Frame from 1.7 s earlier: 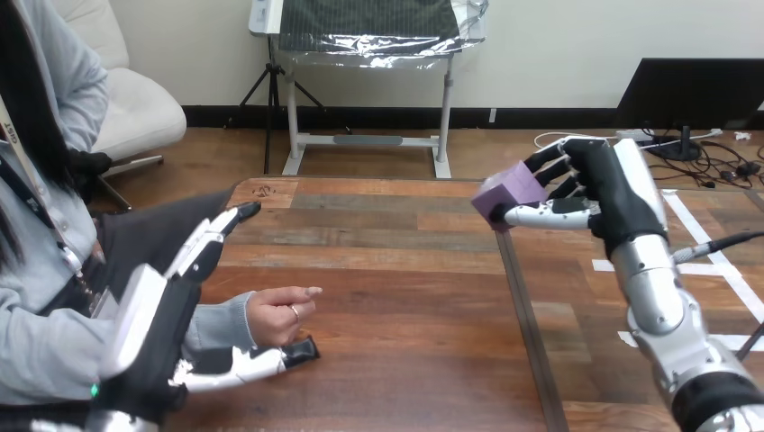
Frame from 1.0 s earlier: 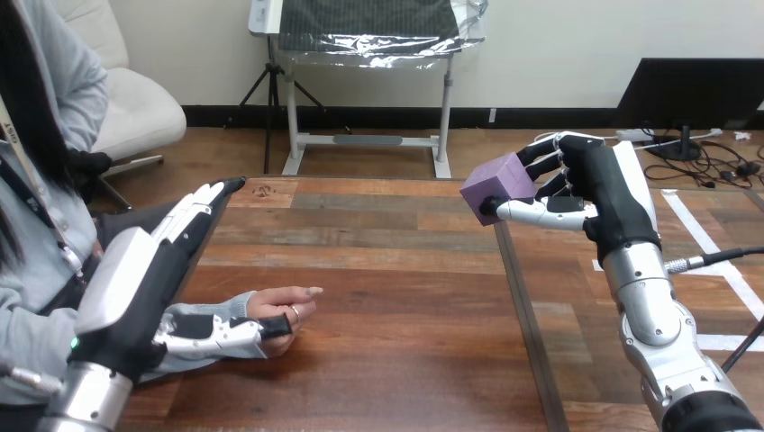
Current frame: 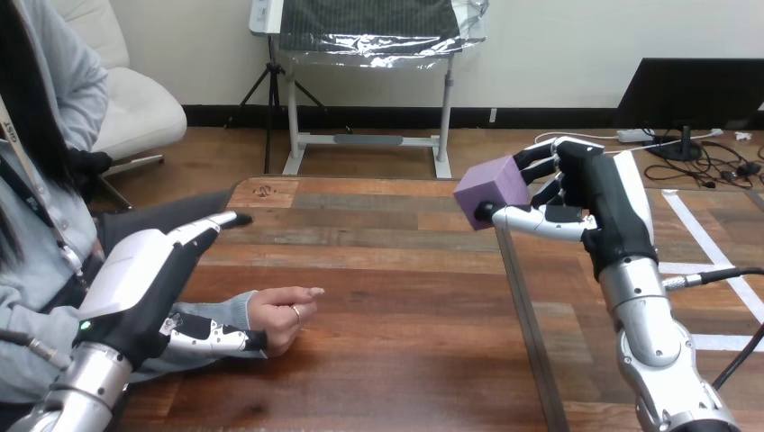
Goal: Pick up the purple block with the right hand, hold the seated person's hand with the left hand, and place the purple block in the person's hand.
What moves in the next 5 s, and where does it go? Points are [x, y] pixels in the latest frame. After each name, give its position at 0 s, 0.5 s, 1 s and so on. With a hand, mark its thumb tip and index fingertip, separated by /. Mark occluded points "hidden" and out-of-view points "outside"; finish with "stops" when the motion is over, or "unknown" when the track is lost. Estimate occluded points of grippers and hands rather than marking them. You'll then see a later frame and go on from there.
purple block: [492, 192] [492, 192] [492, 190] [491, 180] [491, 175] [491, 175] [492, 175] [490, 178] [485, 183] [474, 190] [455, 202]
left robot hand: [265, 340]/[251, 220] [257, 353]/[251, 239] [250, 364]/[251, 258] [246, 369]/[248, 273] [243, 367]/[244, 282] [240, 361]/[238, 286] [237, 355]/[232, 290] [235, 353]/[228, 294] [234, 353]/[227, 298] [235, 355]/[228, 300] [240, 357]/[231, 301]
right robot hand: [476, 212]/[512, 161] [477, 213]/[513, 160] [478, 212]/[513, 158] [478, 203]/[513, 146] [479, 200]/[514, 140] [479, 200]/[514, 139] [479, 201]/[514, 139] [478, 203]/[513, 142] [473, 208]/[507, 146] [463, 215]/[496, 153] [444, 226]/[474, 165]
human hand: [323, 291]/[315, 306] [330, 294]/[320, 308] [337, 298]/[325, 311] [342, 303]/[327, 315] [344, 307]/[329, 317] [345, 309]/[331, 318] [346, 310]/[332, 319] [346, 311]/[332, 320] [346, 310]/[331, 319] [345, 306]/[334, 318] [342, 295]/[353, 320]

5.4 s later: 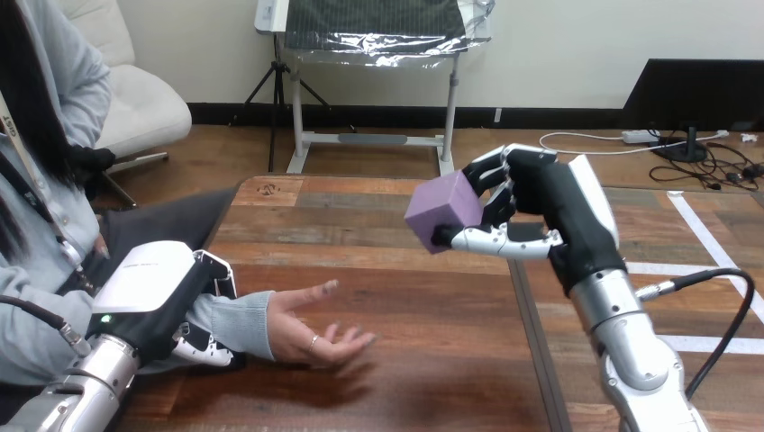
purple block: [444, 211] [427, 235] [408, 255] [391, 279] [384, 290] [384, 293] [383, 295] [385, 296] [388, 296] [390, 293] [394, 280]
left robot hand: [243, 359]/[234, 302] [252, 359]/[242, 301] [267, 354]/[258, 293] [281, 344]/[271, 284] [288, 340]/[278, 278] [291, 339]/[282, 277] [295, 338]/[286, 276] [300, 337]/[290, 274] [303, 336]/[293, 272] [305, 334]/[302, 264] [314, 323]/[317, 240]
right robot hand: [433, 236]/[463, 174] [417, 260]/[444, 198] [398, 280]/[423, 219] [381, 305]/[404, 242] [375, 316]/[397, 252] [374, 317]/[397, 253] [373, 318]/[396, 254] [375, 317]/[399, 252] [377, 316]/[403, 251] [378, 315]/[404, 250] [378, 306]/[401, 236]
human hand: [337, 284]/[371, 337] [339, 273]/[384, 342] [352, 262]/[404, 341] [368, 249]/[415, 335] [380, 247]/[415, 332] [387, 251]/[410, 331] [394, 256]/[404, 331] [399, 255]/[403, 332] [403, 254]/[405, 332] [406, 252]/[407, 331] [408, 237]/[407, 323]

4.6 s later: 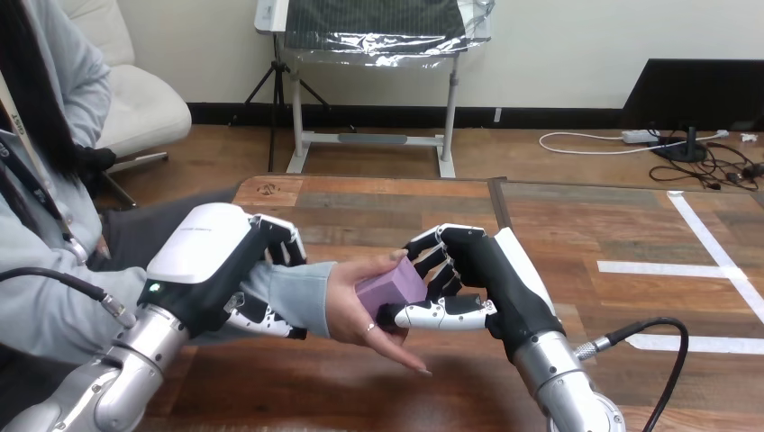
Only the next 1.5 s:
purple block: [390, 292] [395, 277] [395, 264] [388, 260]
left robot hand: [306, 334]/[304, 263] [317, 320]/[320, 234] [322, 309]/[315, 200] [322, 304]/[287, 171]
right robot hand: [378, 315]/[405, 249] [378, 304]/[400, 232] [380, 295]/[407, 214] [386, 286]/[420, 194]
human hand: [407, 252]/[407, 331] [408, 234]/[407, 321] [405, 222]/[404, 315] [397, 220]/[400, 308]

